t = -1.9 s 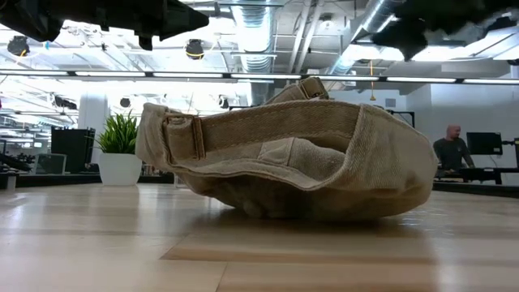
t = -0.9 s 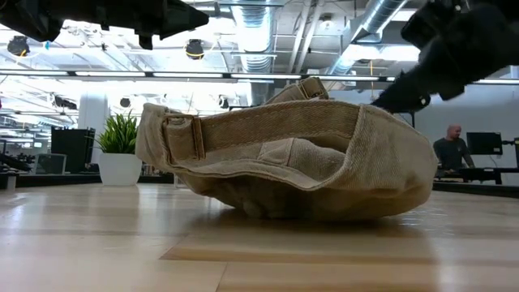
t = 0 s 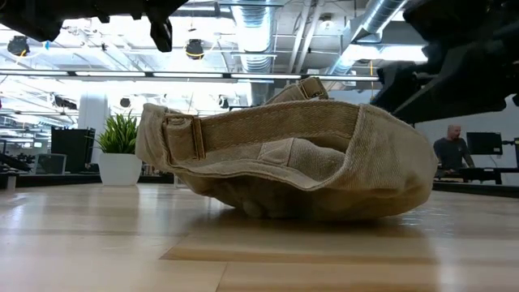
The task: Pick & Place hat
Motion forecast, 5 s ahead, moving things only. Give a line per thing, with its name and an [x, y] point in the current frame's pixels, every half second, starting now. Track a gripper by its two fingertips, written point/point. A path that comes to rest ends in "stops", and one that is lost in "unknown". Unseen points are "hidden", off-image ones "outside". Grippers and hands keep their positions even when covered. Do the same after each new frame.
tan baseball cap: [316, 144] [316, 144] [317, 145] [319, 150] [319, 152] [319, 152] [319, 152] [319, 152] [321, 152] [323, 148] [319, 112]
robot's left gripper: outside [222, 14]/[222, 13] [226, 22]/[226, 21] stops
robot's right gripper: [390, 123]/[361, 120] [388, 122]/[356, 117] [383, 166]/[362, 152] [356, 166]/[353, 159] [349, 166]/[350, 165] [348, 159]/[348, 159] [354, 164]/[353, 157] [387, 125]/[379, 118] [392, 179]/[384, 163] [357, 165]/[355, 160] [340, 56]/[340, 56]

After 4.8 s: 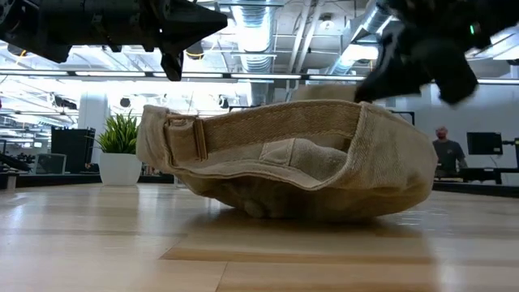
tan baseball cap: [323, 140] [313, 69] [308, 45] [303, 44] [297, 48] [296, 51] [298, 51] [300, 46] [296, 43] [287, 32] [284, 20]
robot's left gripper: [227, 21]/[227, 21] [232, 32]/[232, 31] [263, 74]/[263, 73] [280, 55]/[280, 55] [279, 76]/[279, 76] [272, 100]/[275, 95] [267, 109]/[272, 104] [269, 103]/[274, 97] [271, 95]/[276, 88] [272, 92]/[277, 85] [281, 69]/[281, 67]
robot's right gripper: [348, 103]/[347, 103] [333, 6]/[333, 6] outside outside outside outside outside outside outside outside outside

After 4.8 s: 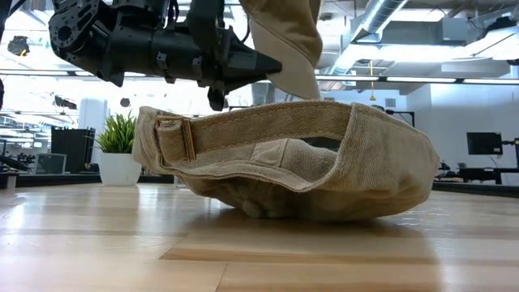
tan baseball cap: [281, 20] [287, 19] [293, 32] [297, 43] [294, 28] [292, 16] [294, 25] stops
robot's left gripper: [280, 70]/[280, 70] [281, 61]/[281, 60] [275, 72]/[275, 71] [266, 99]/[266, 99] [259, 45]/[258, 44] [247, 51]/[246, 50] [244, 69]/[243, 68] stops
robot's right gripper: outside outside outside outside outside [280, 12]/[280, 12] outside [273, 27]/[273, 27] outside outside outside

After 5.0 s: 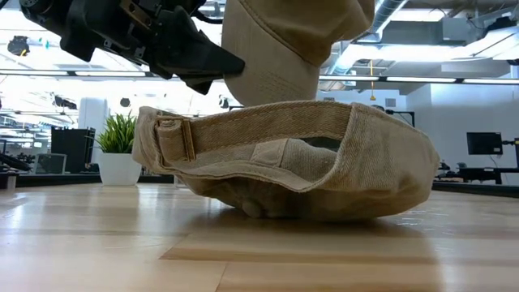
tan baseball cap: [295, 26] [294, 24] [292, 20] [273, 8] hidden hidden hidden hidden hidden hidden hidden
robot's left gripper: [244, 69]/[243, 68] [244, 67]/[244, 66] [243, 62]/[242, 61] [220, 39]/[219, 38] outside outside outside outside outside outside outside
robot's right gripper: outside outside outside outside outside outside [363, 7]/[362, 7] outside outside outside outside

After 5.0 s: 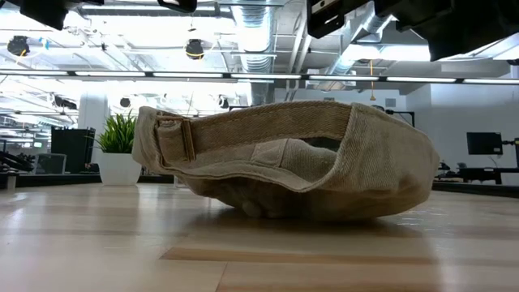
tan baseball cap: hidden hidden [268, 0] [269, 0] [269, 0] [269, 0] [273, 0] [273, 0] [272, 0] [287, 3] [289, 11]
robot's left gripper: outside outside outside [239, 2]/outside [245, 3]/outside [246, 5]/outside [251, 28]/[244, 11] [245, 78]/[240, 69] [221, 102]/[212, 91] [210, 21]/outside outside
robot's right gripper: outside outside outside outside outside outside outside outside [331, 0]/[331, 0] outside [367, 16]/[367, 16]

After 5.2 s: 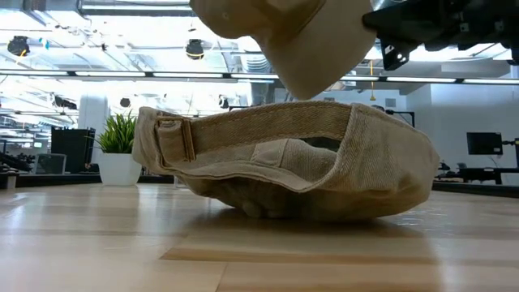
tan baseball cap: [286, 16] [286, 18] [285, 18] [285, 18] [284, 20] [271, 36] [221, 54] [221, 41] [222, 67] [222, 88] [225, 99]
robot's left gripper: outside outside outside outside outside outside outside outside [235, 6]/[236, 6] [234, 46]/[234, 46] [240, 67]/[239, 68]
robot's right gripper: [361, 23]/[361, 23] [361, 26]/[361, 26] [363, 24]/[363, 25] [363, 24]/[363, 25] [364, 23]/[364, 24] [368, 27]/[363, 33] [377, 26]/[359, 44] [376, 30]/[360, 46] [367, 44]/[355, 55] [369, 69]/[358, 76] [359, 74]/[353, 82]

